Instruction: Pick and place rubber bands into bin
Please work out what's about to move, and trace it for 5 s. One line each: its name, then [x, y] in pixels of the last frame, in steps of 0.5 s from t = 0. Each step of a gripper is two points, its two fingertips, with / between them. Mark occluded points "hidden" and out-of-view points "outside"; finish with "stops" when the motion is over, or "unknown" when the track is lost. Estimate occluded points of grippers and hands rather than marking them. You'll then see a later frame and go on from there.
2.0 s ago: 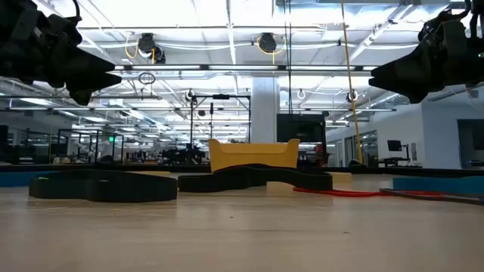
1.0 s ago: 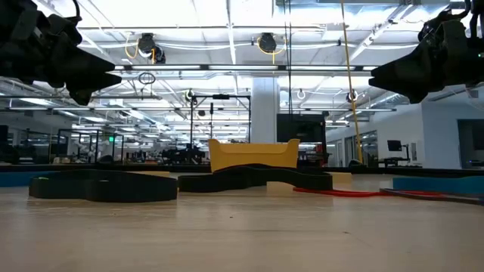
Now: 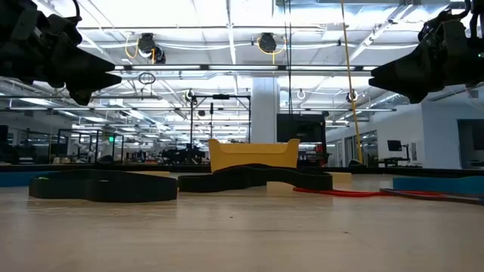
tan rubber band: [325, 178] [325, 178] [325, 178] [325, 178] [325, 178] [325, 178] [325, 178] [325, 178] [324, 175] [317, 114] [295, 67]
robot's left gripper: [120, 81]/[113, 69] [120, 81]/[113, 69] [120, 81]/[113, 69] [122, 68]/[115, 56] [122, 68]/[115, 57] [122, 73]/[115, 62] [121, 79]/[113, 69] [121, 80]/[113, 70] [121, 80]/[114, 70] stops
robot's right gripper: [374, 85]/[371, 91] [374, 85]/[371, 91] [373, 84]/[372, 92] [369, 84]/[369, 87] [322, 63]/[325, 66] [314, 132]/[318, 132] [329, 167]/[332, 164] [337, 174]/[339, 173] [333, 173]/[334, 173] [295, 95]/[295, 95] [284, 28]/[284, 28]

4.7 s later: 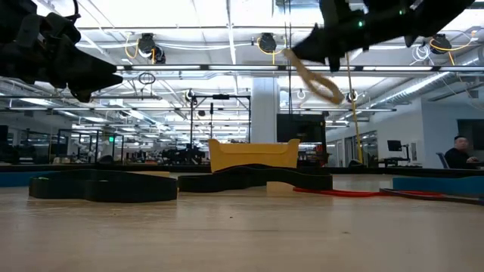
tan rubber band: [314, 78] [283, 60] [263, 88] [253, 136] [253, 142] [255, 147] hidden hidden hidden hidden hidden
robot's left gripper: [122, 81]/[115, 71] [123, 80]/[118, 71] [123, 81]/[118, 71] [123, 81]/[118, 71] [123, 80]/[118, 71] [123, 80]/[118, 71] [123, 80]/[118, 70] [125, 61]/[120, 48] [138, 97]/[134, 88] [159, 150]/[156, 151] [157, 179]/[154, 181]
robot's right gripper: [289, 51]/[289, 51] [274, 28]/[274, 28] [258, 81]/[258, 81] [256, 125]/[257, 125] [256, 126]/[257, 126] [263, 138]/[267, 137] [261, 135]/[267, 135] [262, 80]/[267, 81] [270, 69]/[275, 71] [270, 70]/[275, 72] [273, 74]/[277, 76]

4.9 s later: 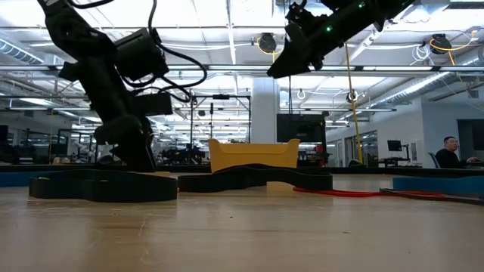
tan rubber band: [141, 176] [141, 176] [172, 142] [199, 140] [224, 144] [247, 147] hidden hidden hidden hidden hidden
robot's left gripper: [157, 178]/[154, 181] [155, 180]/[155, 181] [196, 118]/[196, 118] [237, 56]/[237, 56] [249, 112]/[250, 112] [246, 142]/[247, 142] [247, 140]/[249, 140] [247, 140]/[248, 140] [250, 138]/[252, 139] [237, 110]/[244, 110] [206, 93]/[211, 86]

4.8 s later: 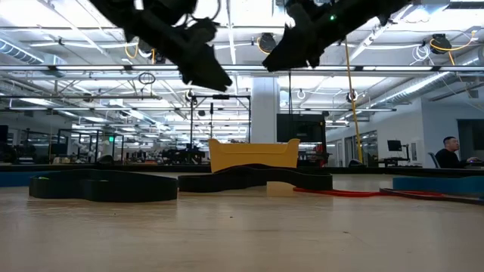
black rubber band: [273, 176] [273, 176] [273, 176] [273, 176] [273, 153] [271, 94] [268, 69] [261, 95] [253, 120] [251, 132] [251, 140]
robot's left gripper: [227, 89]/[231, 84] [194, 100]/[199, 92] stops
robot's right gripper: [268, 66]/[272, 69] [268, 101]/[270, 102] [288, 153]/[290, 152] [296, 177]/[296, 174] [296, 176]/[296, 176] [278, 122]/[278, 122] [269, 6]/[269, 6] [272, 35]/[272, 35] [258, 97]/[258, 97] [257, 134]/[257, 134] [257, 134]/[258, 133]

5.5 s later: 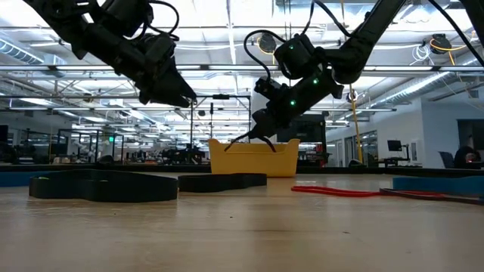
black rubber band: [250, 148] [253, 115] [255, 113] [254, 131] [249, 147] [244, 160] stops
robot's left gripper: [190, 105]/[196, 96] [189, 107]/[192, 101] [188, 109]/[191, 103] [187, 109]/[191, 103] [187, 109]/[191, 103] [146, 124]/[145, 119] [92, 139]/[94, 137] [78, 162]/[79, 164] [86, 178]/[86, 181] stops
robot's right gripper: [256, 134]/[259, 132] [254, 93]/[261, 92] [264, 88]/[272, 88] [269, 106]/[278, 106] [274, 112]/[283, 112] [276, 95]/[283, 100] [279, 90]/[286, 95] stops

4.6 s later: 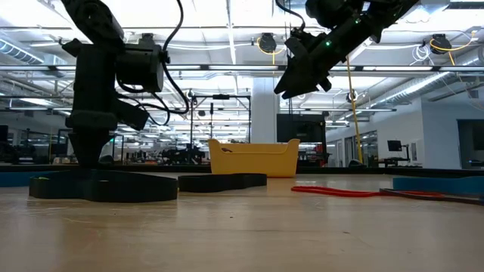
blue rubber band: [44, 179] [50, 175] [83, 158] [182, 86] [233, 74] [249, 117] [255, 145] [256, 150] hidden hidden hidden
robot's left gripper: [87, 178]/[87, 180] [87, 179]/[87, 179] [117, 156]/[116, 156] [214, 56]/[214, 56] [242, 44]/[242, 43] [258, 110]/[258, 110] [256, 143]/[257, 143] [256, 143]/[257, 143] [253, 144]/[257, 144] [239, 103]/[242, 100] [231, 66]/[228, 59]
robot's right gripper: [280, 91]/[286, 95] [280, 91]/[286, 95] [279, 91]/[286, 95] [280, 91]/[286, 95] [282, 92]/[288, 96] [290, 101]/[297, 104] stops

